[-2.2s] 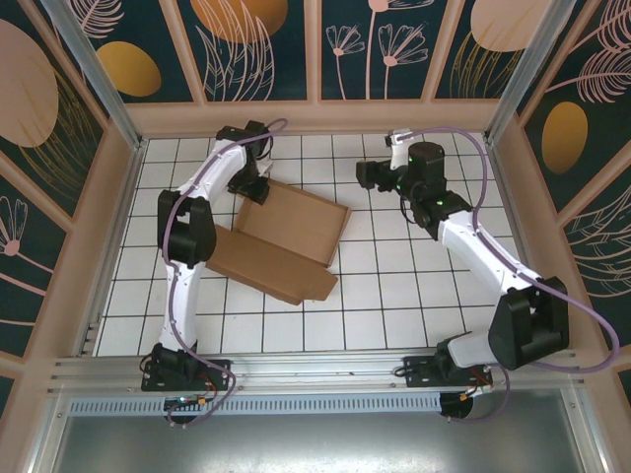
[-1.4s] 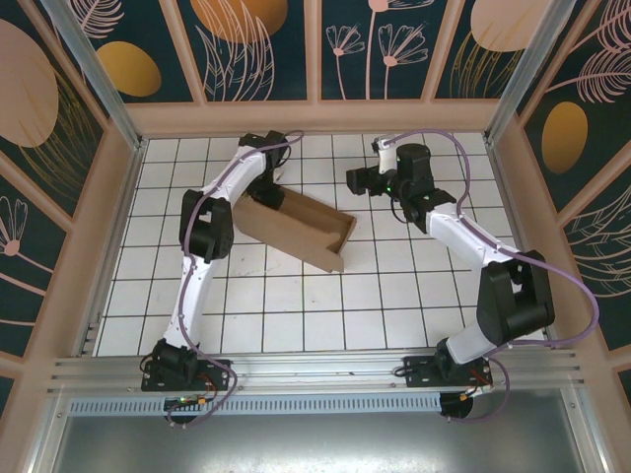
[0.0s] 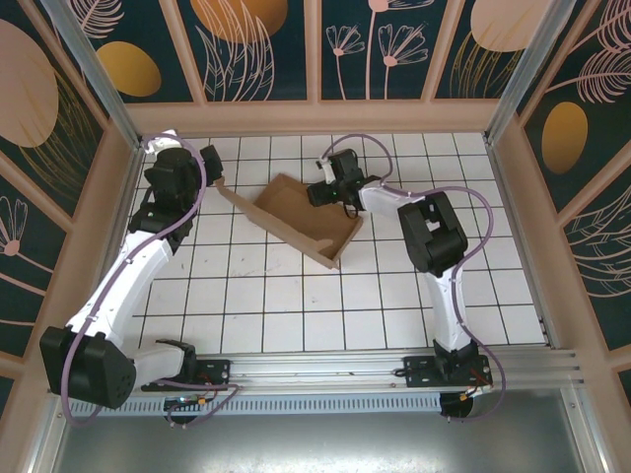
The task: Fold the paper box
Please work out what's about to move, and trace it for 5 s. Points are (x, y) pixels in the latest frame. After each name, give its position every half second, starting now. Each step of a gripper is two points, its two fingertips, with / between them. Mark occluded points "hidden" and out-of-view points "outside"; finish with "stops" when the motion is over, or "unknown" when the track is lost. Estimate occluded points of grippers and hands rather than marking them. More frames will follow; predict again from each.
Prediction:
brown cardboard box: (293, 218) (315, 206) (330, 195) (317, 189) (303, 182) (295, 178) (294, 178) (300, 178) (309, 192) stops
robot's left gripper: (166, 164)/(204, 150) (196, 164)/(231, 155) (203, 164)/(237, 157) (192, 169)/(227, 160) (217, 203)/(250, 192) (245, 228)/(274, 214) (255, 226)/(283, 214) (261, 216)/(289, 205) (259, 217)/(289, 208) (252, 223)/(272, 218) (258, 235)/(267, 232)
robot's right gripper: (314, 193)/(335, 185) (375, 199)/(399, 202) (391, 218)/(414, 224) (315, 233)/(337, 233) (338, 202)/(361, 200) (342, 175)/(358, 166) (352, 182)/(354, 181) (365, 196)/(368, 195) (361, 217)/(379, 218) (365, 201)/(384, 202) (363, 203)/(383, 204)

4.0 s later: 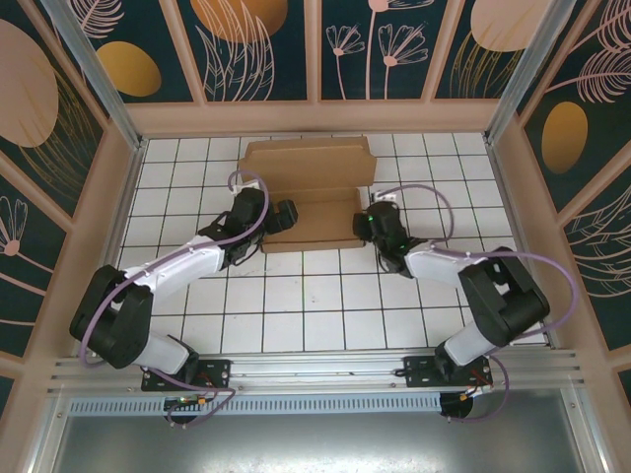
robot's left gripper: (259, 217)/(289, 208) (253, 223)/(272, 218) (258, 235)/(267, 233) (262, 234)/(264, 233) (262, 233)/(263, 233) (261, 233)/(263, 233) (261, 232)/(262, 232) (260, 232)/(262, 232) (256, 232)/(266, 231) (240, 213)/(273, 210) (221, 185)/(256, 182)
robot's right gripper: (361, 217)/(379, 217) (365, 201)/(384, 202) (363, 203)/(383, 204) (346, 198)/(364, 197) (353, 207)/(363, 206) (354, 214)/(363, 213) (358, 211)/(358, 211) (351, 217)/(366, 216) (353, 220)/(364, 219) (349, 192)/(375, 189) (370, 155)/(393, 147)

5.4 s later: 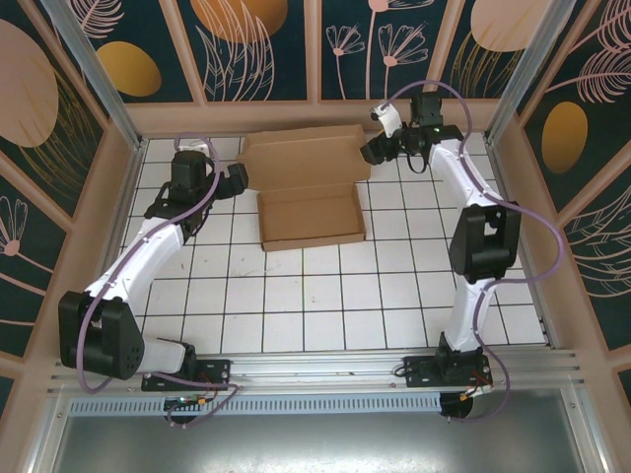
robot's left gripper: (204, 178)/(238, 171) (205, 179)/(239, 172) (206, 180)/(240, 173) (206, 181)/(240, 175) (207, 182)/(241, 176) (208, 184)/(242, 178) (208, 184)/(242, 178) (211, 168)/(244, 164) (223, 148)/(248, 154) (241, 150)/(251, 157) (247, 155)/(247, 156)
robot's right gripper: (363, 150)/(378, 137) (366, 145)/(368, 141) (358, 155)/(367, 142) (357, 147)/(357, 147) (357, 154)/(360, 149) (360, 157)/(364, 151) (362, 154)/(362, 154) (363, 155)/(363, 155) (366, 159)/(366, 159) stops

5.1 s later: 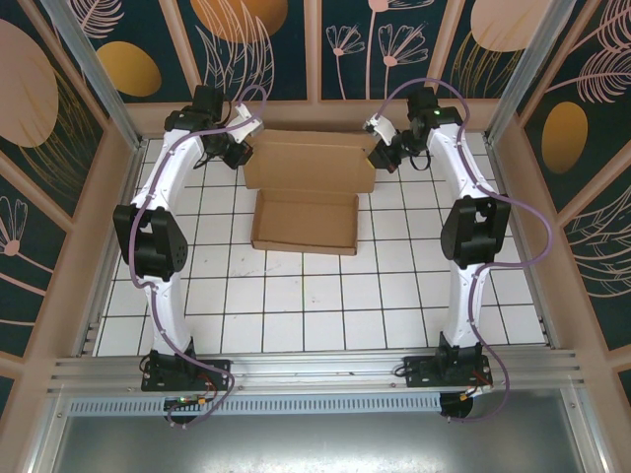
brown cardboard box: (308, 190) (314, 180) (304, 169) (311, 175) (315, 180) (314, 186) (312, 191) (312, 197) (320, 196) stops
robot's left gripper: (247, 156)/(247, 156) (253, 153)/(253, 153) (247, 144)/(247, 144) (264, 148)/(264, 148) (264, 155)/(264, 155) (265, 159)/(265, 159) (265, 164)/(265, 164) (268, 168)/(268, 168) (272, 167)/(272, 167) (274, 167)/(274, 167) (259, 196)/(281, 196)
robot's right gripper: (368, 161)/(368, 161) (369, 149)/(369, 149) (356, 140)/(356, 140) (366, 149)/(366, 149) (366, 156)/(366, 156) (365, 166)/(365, 166) (364, 175)/(364, 175) (349, 188)/(368, 187) (373, 189)/(394, 187) (351, 142)/(371, 142) (339, 175)/(358, 173)

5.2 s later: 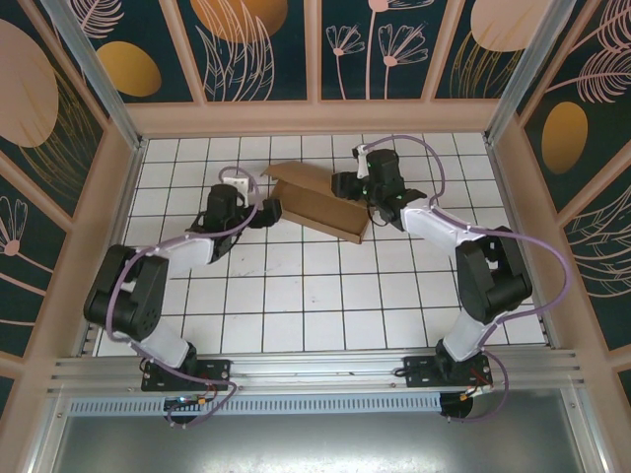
brown cardboard box: (318, 200) (319, 202) (321, 204) (322, 207) (323, 209) (323, 210) (322, 212) (319, 215) (318, 216) (317, 217) (321, 211)
robot's left gripper: (248, 204)/(277, 204) (239, 182)/(269, 180) (261, 192)/(283, 189) (268, 203)/(282, 201) (269, 216)/(285, 213) (271, 214)/(283, 212) (272, 215)/(277, 213) (270, 215)/(271, 214) (268, 214)/(269, 213) (268, 213)/(268, 212) (263, 215)/(268, 212)
robot's right gripper: (336, 179)/(354, 177) (327, 200)/(344, 198) (340, 199)/(359, 200) (357, 207)/(372, 211) (361, 194)/(374, 197) (376, 198)/(391, 205) (370, 204)/(385, 211) (366, 202)/(380, 211) (361, 209)/(375, 221) (354, 211)/(365, 223) (353, 205)/(357, 214)

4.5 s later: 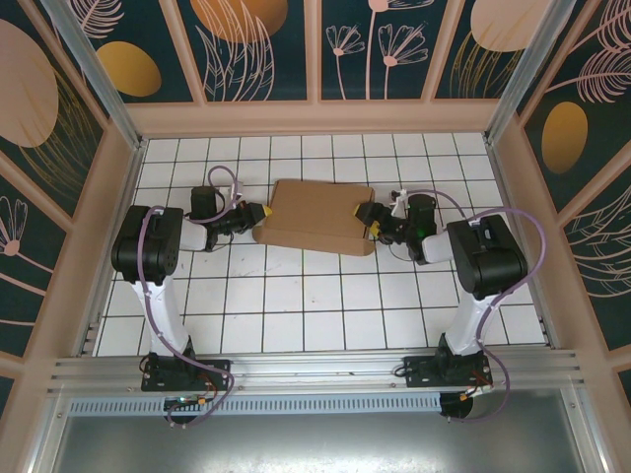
brown cardboard box: (317, 217) (321, 211) (327, 205) (339, 197) (344, 188) (347, 185) (348, 191) (347, 193) (349, 190) (351, 186) (328, 176)
robot's left gripper: (268, 213)/(268, 212) (263, 216)/(268, 212) (259, 201)/(278, 199) (285, 181)/(316, 204) (291, 198)/(309, 227) (290, 191)/(304, 214) (291, 191)/(302, 207) (293, 197)/(301, 210) (296, 204)/(305, 218) (297, 201)/(306, 215) (278, 198)/(288, 208)
robot's right gripper: (354, 211)/(365, 223) (353, 205)/(357, 214) (361, 200)/(366, 208) (376, 191)/(381, 199) (384, 184)/(388, 193) (388, 183)/(390, 191) (388, 192)/(389, 200) (388, 193)/(390, 203) (391, 196)/(397, 206) (414, 186)/(427, 199) (431, 187)/(444, 202)

